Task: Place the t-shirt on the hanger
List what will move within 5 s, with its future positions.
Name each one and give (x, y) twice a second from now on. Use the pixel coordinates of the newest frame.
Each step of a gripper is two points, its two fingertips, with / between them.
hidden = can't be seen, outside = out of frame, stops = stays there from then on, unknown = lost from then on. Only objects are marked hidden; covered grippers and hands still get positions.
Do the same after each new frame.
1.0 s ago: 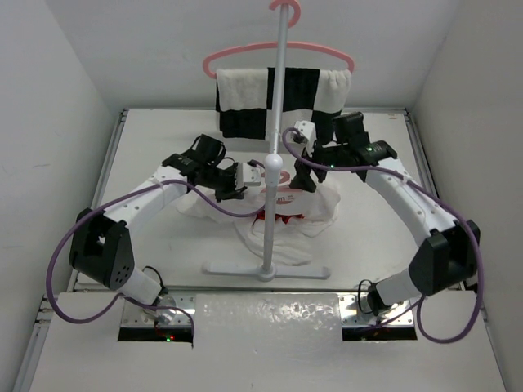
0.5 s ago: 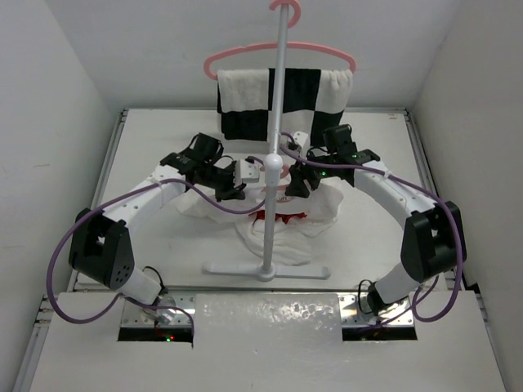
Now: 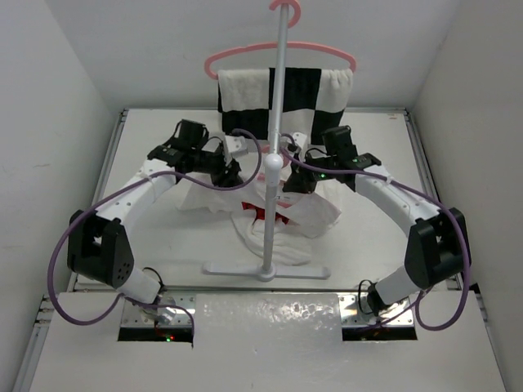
white t-shirt with red logo: (271, 208) (286, 204) (292, 212) (296, 218) (300, 214) (296, 183) (284, 148) (272, 138) (267, 133) stops
pink hanger: (273, 175) (289, 168) (296, 177) (303, 179) (303, 172) (299, 133) (290, 88) (278, 84) (272, 83) stops
robot's left gripper: (241, 171)/(244, 184) (221, 152)/(229, 172) (207, 150)/(216, 172) (212, 179)/(213, 181) (199, 182)/(200, 184) (189, 158)/(199, 176) (186, 165)/(198, 181) (187, 170)/(198, 185) (188, 174)/(200, 190) (188, 181)/(200, 196) (173, 189)/(190, 198)
robot's right gripper: (284, 187)/(284, 187) (302, 174)/(302, 173) (311, 185)/(311, 184) (319, 186)/(319, 185) (323, 181)/(324, 180) (317, 143)/(317, 142) (308, 94)/(308, 93) (291, 85)/(291, 84) (281, 105)/(293, 85) (331, 103)/(364, 80) (314, 196)/(323, 192)

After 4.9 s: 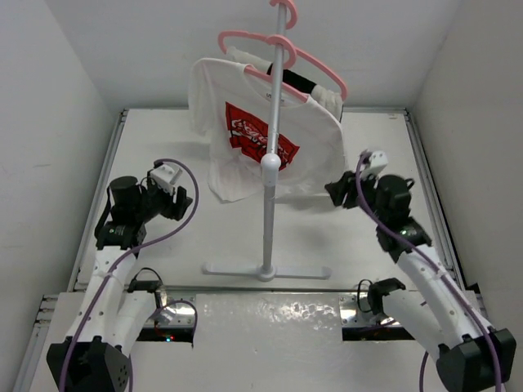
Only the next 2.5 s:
white t-shirt with red logo: (266, 132) (266, 132) (266, 132) (273, 134) (279, 135) (283, 136)
pink hanger: (271, 83) (271, 83) (272, 82) (277, 82) (283, 82) (284, 82)
robot's left gripper: (175, 188)/(191, 198) (155, 192)/(174, 197) (146, 197)/(165, 200) (147, 197)/(165, 200) (147, 193)/(166, 197) (134, 193)/(167, 197)
robot's right gripper: (325, 184)/(336, 182) (276, 206)/(279, 204) (275, 188)/(278, 187) (312, 185)/(321, 183) (304, 193)/(326, 180) (332, 226)/(361, 222)

